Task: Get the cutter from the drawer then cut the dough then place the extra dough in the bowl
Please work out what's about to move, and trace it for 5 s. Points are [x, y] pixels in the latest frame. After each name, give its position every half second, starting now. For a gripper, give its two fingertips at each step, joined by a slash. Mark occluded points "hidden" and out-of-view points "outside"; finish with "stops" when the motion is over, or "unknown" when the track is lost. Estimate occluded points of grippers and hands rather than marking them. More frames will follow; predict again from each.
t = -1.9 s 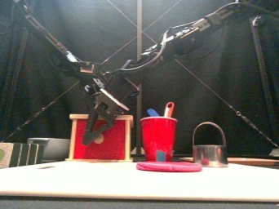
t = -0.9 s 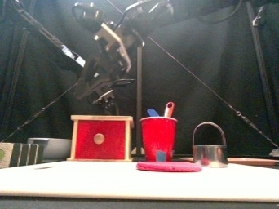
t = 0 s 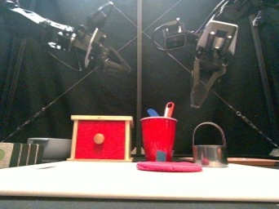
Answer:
metal round cutter with handle: [210, 147] [210, 147] [210, 147] [187, 132] [175, 131] [170, 135] [169, 137] [168, 140] [166, 139] stops
robot's left gripper: [130, 62]/[132, 60] [119, 46]/[119, 43] [112, 51]/[112, 48] [101, 68]/[101, 65] [89, 71]/[88, 68] [82, 79]/[82, 76] [83, 81]/[82, 78] [82, 84]/[81, 81] [82, 84]/[81, 82] [84, 80]/[84, 78] [93, 67]/[93, 64]
robot's right gripper: [192, 98]/[191, 102] [206, 114]/[201, 121] [204, 128]/[200, 130] [188, 113]/[187, 115] [166, 109]/[166, 112] [162, 108]/[162, 111] [159, 110]/[160, 112] [159, 114]/[159, 117] [155, 110]/[155, 114] [158, 95]/[155, 98] [176, 59]/[167, 70]

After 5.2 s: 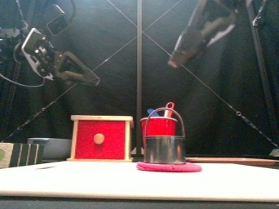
robot's left gripper: [98, 73]/[97, 70] [119, 88]/[119, 83] [127, 73]/[124, 61] [147, 93]/[147, 84] [147, 104]/[147, 94] [154, 117]/[158, 109] [156, 122]/[159, 116] [159, 123]/[162, 118] [160, 125]/[161, 122] [160, 130]/[160, 128] [163, 155]/[163, 155]
robot's right gripper: [177, 44]/[167, 62] [184, 72]/[172, 90] [182, 81]/[173, 95] [182, 98]/[174, 111] [181, 95]/[171, 110] [189, 100]/[178, 115] [184, 109]/[175, 122] [179, 113]/[174, 121] [178, 117]/[173, 125] [185, 133]/[179, 138] [186, 138]/[182, 142]

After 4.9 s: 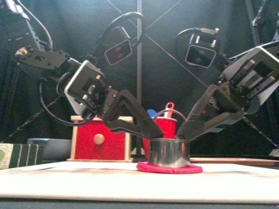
robot's left gripper: [161, 150]/[161, 150] [159, 162]/[162, 162] [159, 168]/[162, 167] [157, 175]/[159, 176] [155, 180]/[157, 182] [153, 182]/[155, 185] [151, 186]/[152, 189] [151, 185]/[152, 188] [154, 176]/[154, 177] [156, 152]/[159, 148] [162, 132]/[168, 124]
robot's right gripper: [187, 138]/[182, 142] [186, 139]/[181, 143] [185, 142]/[180, 145] [188, 152]/[182, 154] [197, 162]/[191, 164] [201, 168]/[195, 169] [202, 172]/[196, 173] [203, 173]/[196, 174] [197, 169]/[191, 170] [190, 157]/[184, 159] [188, 140]/[176, 148]

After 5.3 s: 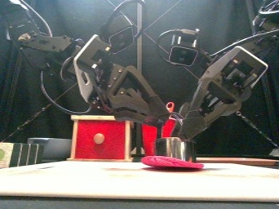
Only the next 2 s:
robot's left gripper: [166, 118]/[172, 107] [144, 122]/[146, 111] [151, 143]/[154, 140] [148, 155]/[153, 153] [147, 162]/[153, 161]
robot's right gripper: [183, 133]/[171, 142] [171, 107]/[161, 120] [180, 113]/[163, 121] [179, 121]/[160, 125] [177, 124]/[159, 128]

